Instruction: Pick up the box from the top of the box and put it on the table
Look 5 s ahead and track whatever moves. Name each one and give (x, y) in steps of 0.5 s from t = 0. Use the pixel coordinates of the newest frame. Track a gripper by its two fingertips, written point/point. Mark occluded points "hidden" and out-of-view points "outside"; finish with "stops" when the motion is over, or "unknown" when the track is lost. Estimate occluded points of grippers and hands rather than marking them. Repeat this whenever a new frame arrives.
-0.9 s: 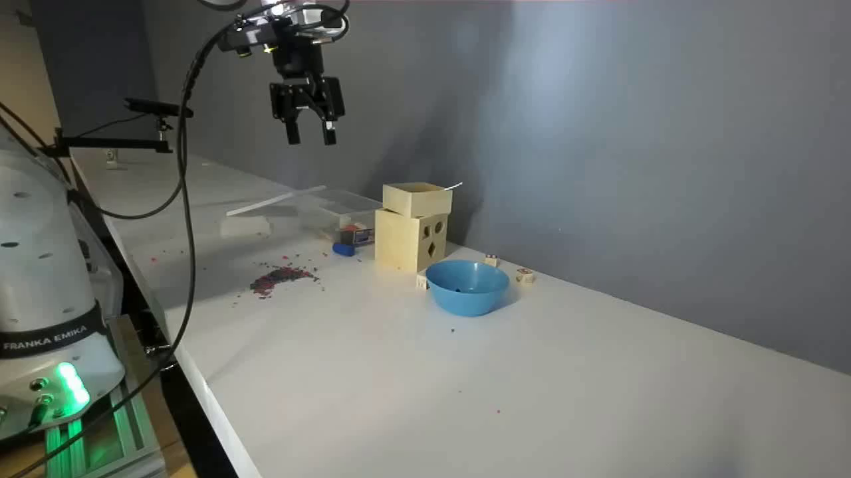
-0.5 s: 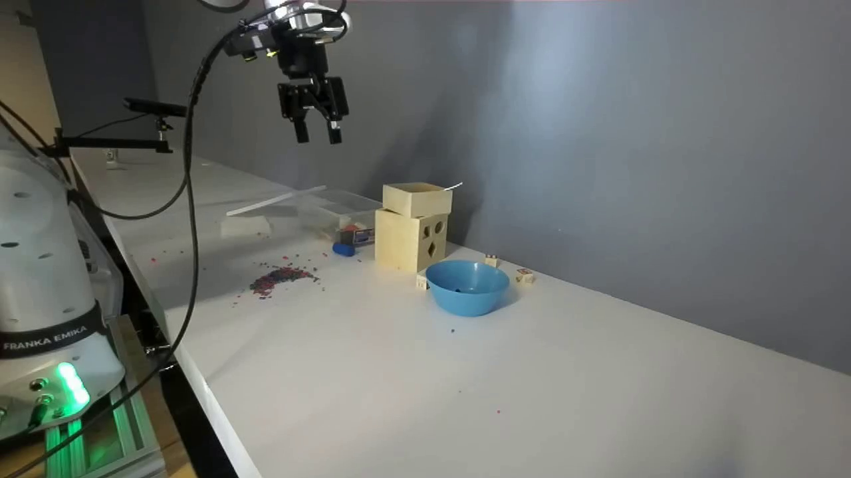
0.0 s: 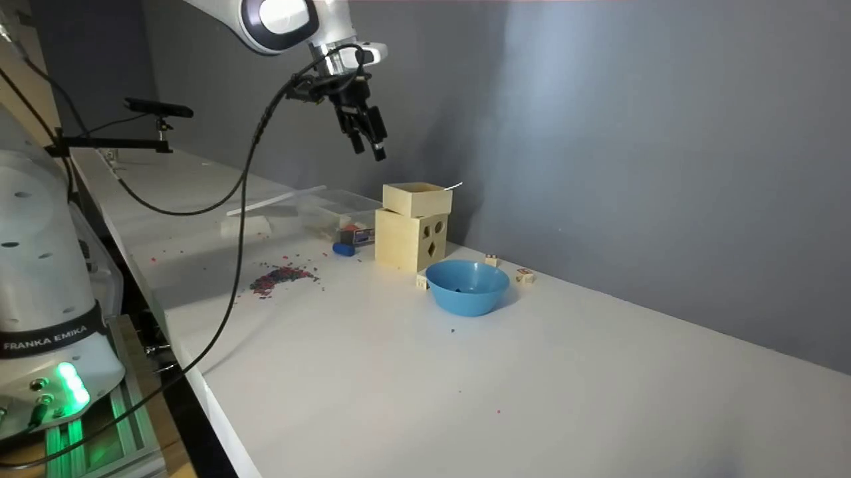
small open wooden box: (418, 199) (418, 199) (418, 199) (418, 199) (420, 200) (415, 194) (404, 173) (387, 163) (372, 193) (366, 239) (362, 254)
gripper: (382, 160)/(364, 154) (419, 179)/(401, 173) (435, 196)/(419, 189) (435, 197)/(427, 193) (430, 195)/(429, 194) (425, 192)/(424, 192) (415, 164)/(414, 163) (403, 154)/(401, 153) (382, 185)/(381, 184) (373, 241)/(372, 240) (371, 246)/(370, 245)

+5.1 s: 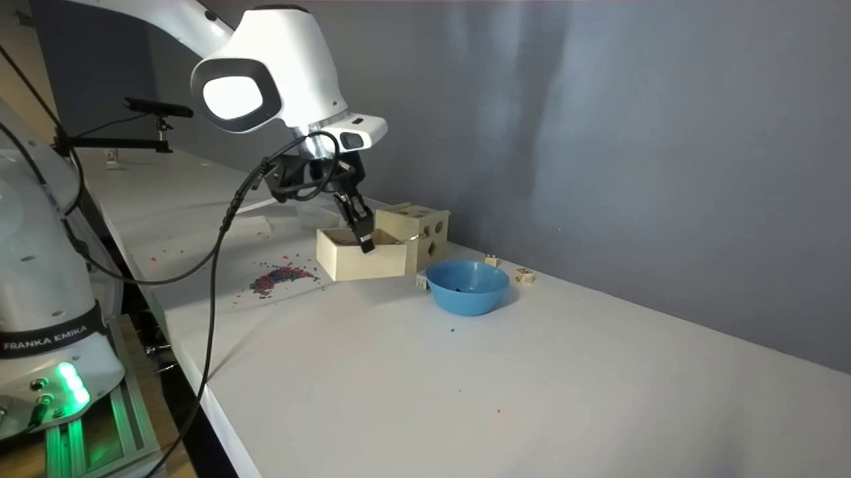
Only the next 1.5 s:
small open wooden box: (362, 255) (352, 280) (348, 297) (347, 304)
gripper: (369, 251)/(368, 249) (357, 277)/(356, 276) (348, 293)/(347, 291) (361, 277)/(357, 264)

